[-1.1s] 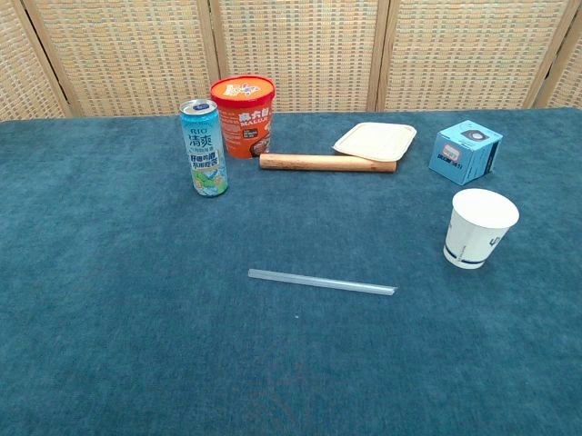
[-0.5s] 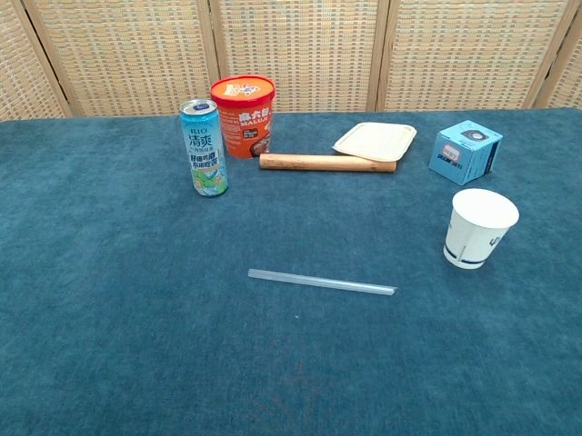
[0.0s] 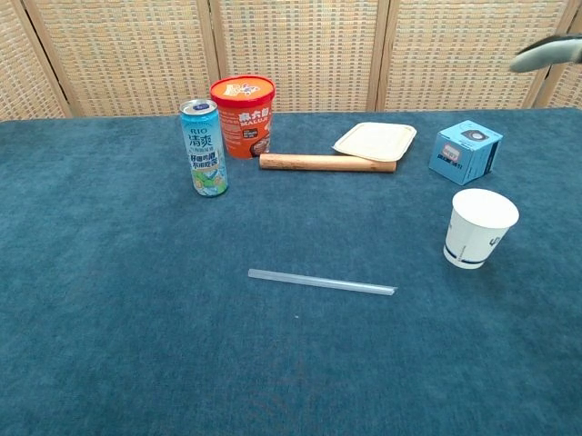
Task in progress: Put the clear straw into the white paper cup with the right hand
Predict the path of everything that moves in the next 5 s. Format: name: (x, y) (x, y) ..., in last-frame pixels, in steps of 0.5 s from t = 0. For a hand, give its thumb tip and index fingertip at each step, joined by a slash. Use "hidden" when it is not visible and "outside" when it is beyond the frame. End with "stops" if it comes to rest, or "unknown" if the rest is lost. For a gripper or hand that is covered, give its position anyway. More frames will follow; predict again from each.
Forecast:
clear plastic straw: (322, 282) (322, 282) (322, 282) (322, 282) (322, 282) (322, 282) (322, 285) (314, 283) (302, 275) (270, 197) (379, 79)
right robot hand: (580, 150)/(511, 67) (408, 232)/(355, 169) (307, 264)/(289, 233) (284, 282)/(274, 259) (286, 284)/(280, 270) (287, 286)/(281, 273) (289, 289)/(282, 278) (286, 290)/(280, 281) (280, 289)/(275, 281) (247, 200)/(242, 192) (362, 63)/(358, 54)

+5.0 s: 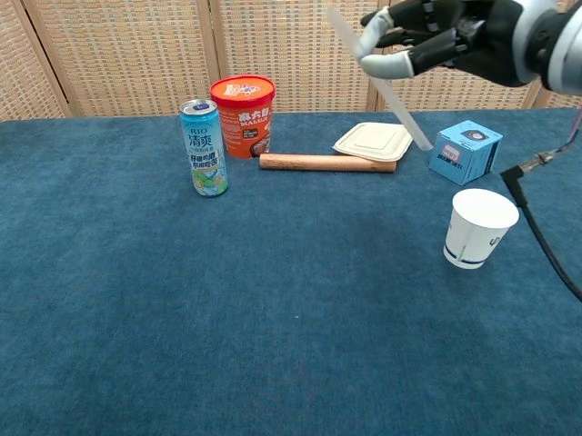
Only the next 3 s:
clear plastic straw: (379, 79) (453, 120) (459, 152) (464, 175) (460, 185) (458, 200) (458, 200)
right robot hand: (362, 63)/(358, 54) (442, 99)/(437, 92) (449, 132)/(444, 124) (455, 155)/(447, 150) (452, 166)/(444, 159) (457, 165)/(436, 138) (539, 193)/(498, 96)

